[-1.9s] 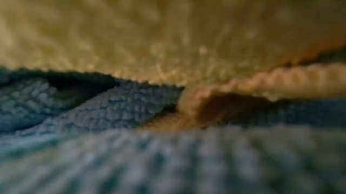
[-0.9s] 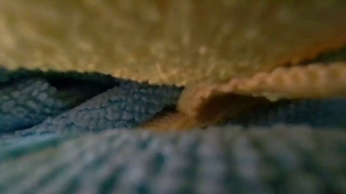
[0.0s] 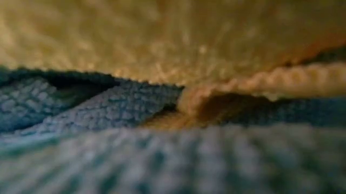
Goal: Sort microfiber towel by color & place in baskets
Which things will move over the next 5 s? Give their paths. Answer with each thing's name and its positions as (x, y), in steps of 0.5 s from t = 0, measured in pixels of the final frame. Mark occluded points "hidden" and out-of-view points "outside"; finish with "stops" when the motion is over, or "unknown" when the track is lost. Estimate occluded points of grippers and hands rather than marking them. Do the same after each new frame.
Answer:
yellow microfiber towel: (165, 39) (165, 39) (165, 39) (165, 39) (167, 43) (169, 48) stops

